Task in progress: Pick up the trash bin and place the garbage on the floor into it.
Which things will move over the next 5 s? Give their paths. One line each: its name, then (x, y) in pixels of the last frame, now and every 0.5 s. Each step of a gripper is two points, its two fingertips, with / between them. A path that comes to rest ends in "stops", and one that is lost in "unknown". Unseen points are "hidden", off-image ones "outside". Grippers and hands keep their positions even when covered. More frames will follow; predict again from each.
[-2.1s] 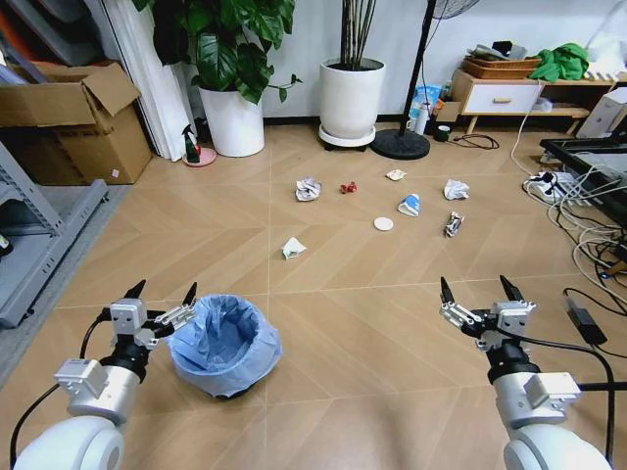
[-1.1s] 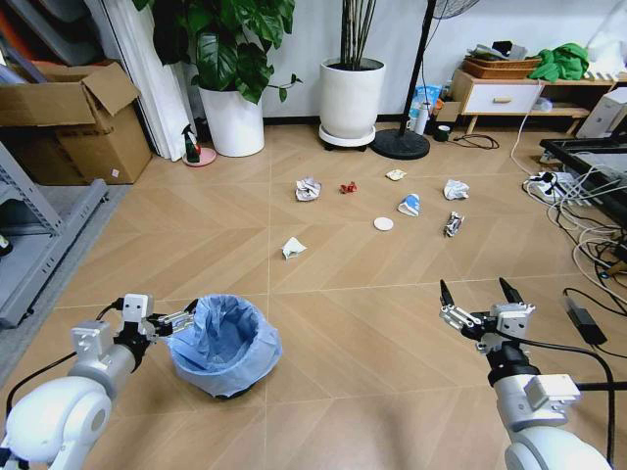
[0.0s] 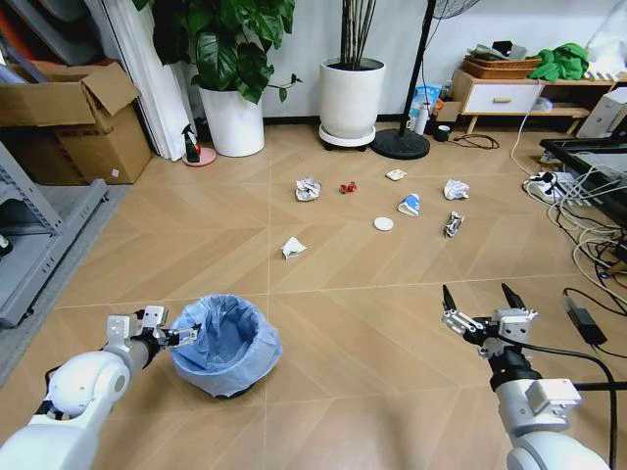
trash bin with blue liner: (224, 346) (225, 345) (226, 344) (226, 344) (221, 323) (218, 307) (221, 307) (224, 309) (226, 309) (230, 310) (231, 311)
light blue face mask: (293, 249) (293, 249) (293, 249) (293, 249) (293, 249) (293, 249) (293, 249) (293, 251) (293, 265) (293, 278) (294, 291)
crumpled grey-brown paper: (308, 189) (308, 189) (308, 189) (308, 189) (308, 189) (308, 189) (308, 189) (308, 192) (308, 200) (309, 208) (310, 218)
crushed red can: (348, 188) (348, 188) (348, 188) (348, 188) (348, 188) (348, 188) (348, 188) (348, 190) (350, 198) (352, 206) (355, 215)
robot's left gripper: (165, 326)/(199, 327) (167, 330)/(200, 331) (175, 332)/(194, 332) (186, 332)/(187, 332) (185, 327)/(185, 327) (174, 294)/(174, 294) (170, 301)/(171, 301) (174, 303)/(174, 303) (176, 303)/(177, 303) (180, 303)/(180, 303) (182, 303)/(182, 303)
robot's right gripper: (498, 286)/(448, 288) (498, 288)/(447, 290) (498, 287)/(448, 289) (501, 287)/(450, 288) (505, 284)/(454, 284) (510, 281)/(459, 279) (513, 281)/(461, 280) (509, 281)/(457, 282) (506, 281)/(455, 282) stops

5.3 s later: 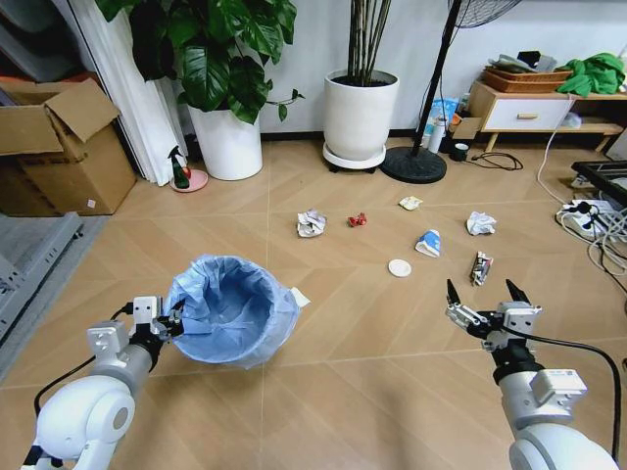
light blue face mask: (294, 300) (299, 322) (326, 335) (337, 363) (340, 373) (340, 372) (339, 371) (339, 371) (337, 371) (336, 370) (310, 328)
crumpled grey-brown paper: (311, 223) (315, 236) (338, 244) (346, 261) stops
crushed red can: (357, 220) (363, 232) (387, 240) (397, 255) stops
robot's right gripper: (503, 281)/(452, 282) (502, 282)/(451, 283) (499, 283)/(448, 284) (496, 283)/(447, 285) (471, 290)/(429, 293) (407, 304)/(380, 319) (366, 336)/(345, 354) (349, 351)/(329, 371) (342, 358)/(325, 374) (335, 365)/(329, 370) (343, 333)/(343, 333)

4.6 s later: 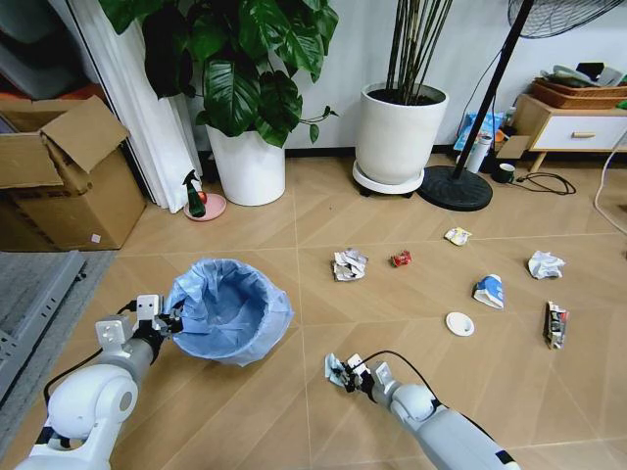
light blue face mask: (336, 370) (304, 317) (271, 265) (214, 252) (214, 290) (222, 306) (227, 314) (232, 323) (234, 327) stops
crumpled grey-brown paper: (349, 264) (349, 264) (349, 264) (349, 264) (349, 264) (349, 264) (349, 264) (349, 264) (349, 267) (351, 272) (354, 289)
crushed red can: (401, 258) (401, 258) (401, 258) (401, 258) (401, 258) (401, 258) (401, 258) (401, 258) (402, 261) (403, 265) (409, 282)
robot's right gripper: (335, 365)/(332, 368) (344, 316)/(344, 316) (300, 235)/(300, 235) (209, 250)/(209, 250) (214, 277)/(205, 286) (227, 277)/(203, 300) (285, 233)/(253, 251) (392, 231)/(359, 241) (429, 271)/(395, 278) stops

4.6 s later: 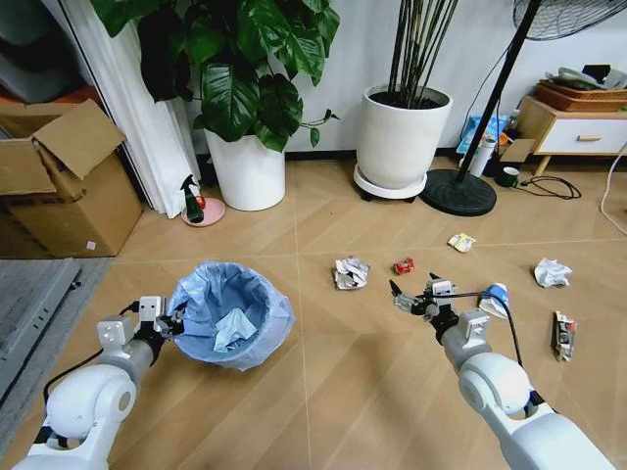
crumpled grey-brown paper: (351, 273) (355, 293) (359, 313) (359, 326) (356, 334) (347, 337) (336, 337) (324, 338) stops
crushed red can: (404, 266) (410, 286) (416, 305) (418, 316) (417, 323) (410, 326) (398, 326) (387, 325) stops
robot's right gripper: (427, 274)/(393, 281) (425, 274)/(391, 281) (424, 275)/(390, 282) (422, 278)/(388, 284) (420, 280)/(387, 286) (420, 281)/(386, 288) (418, 283)/(385, 290) (406, 284)/(374, 293) (367, 306)/(342, 322) (330, 315)/(308, 332) (326, 322)/(306, 339)

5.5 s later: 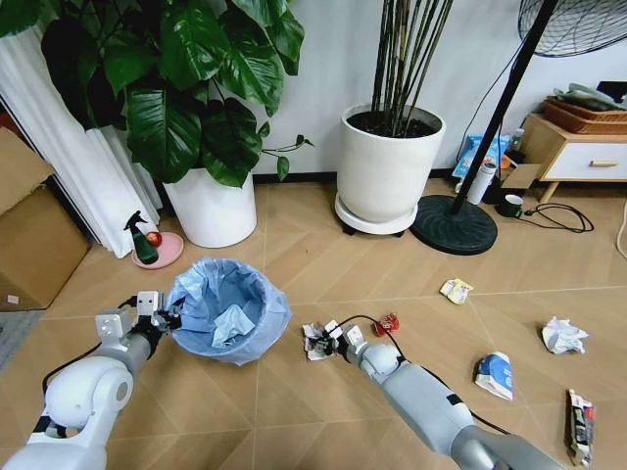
trash bin with blue liner: (228, 310) (229, 312) (229, 314) (237, 318) (248, 309) (251, 299) (250, 300) (247, 299) (247, 303) stops
light blue face mask: (232, 325) (233, 327) (232, 329) (238, 333) (248, 324) (252, 317) (251, 318) hidden hidden hidden hidden
crumpled grey-brown paper: (319, 340) (323, 335) (337, 281) (305, 226) (243, 244) (243, 279) (248, 313) (245, 314) (244, 318) stops
robot's left gripper: (183, 301)/(183, 301) (184, 303)/(184, 303) (185, 304)/(185, 304) (193, 306)/(193, 306) (208, 293)/(208, 293) (210, 284)/(210, 284) (210, 285)/(210, 285) (205, 286)/(205, 286) (207, 289)/(207, 289) stops
robot's right gripper: (322, 329)/(311, 338) (323, 324)/(323, 324) (339, 253)/(339, 253) (311, 203)/(311, 203) (228, 223)/(228, 223) (243, 256)/(241, 257) (245, 250)/(226, 265) (337, 216)/(307, 227) (400, 280)/(372, 288) (390, 311)/(366, 321) (381, 320)/(361, 330)

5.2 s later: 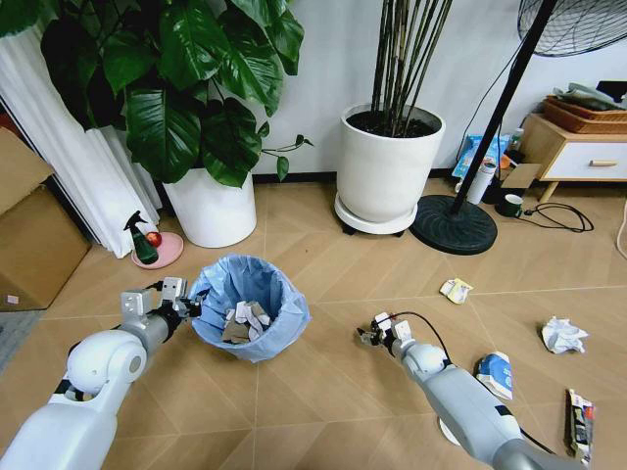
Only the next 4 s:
crushed red can: (385, 325) hidden hidden hidden (395, 334) (392, 334) (385, 309) (352, 261) (291, 233)
robot's right gripper: (376, 320)/(358, 329) (380, 324)/(364, 331) (382, 315)/(364, 321) (403, 325)/(383, 329) (404, 336)/(386, 338) (399, 336)/(387, 337) (393, 313)/(381, 314) (366, 237)/(353, 240) (287, 221)/(273, 227)

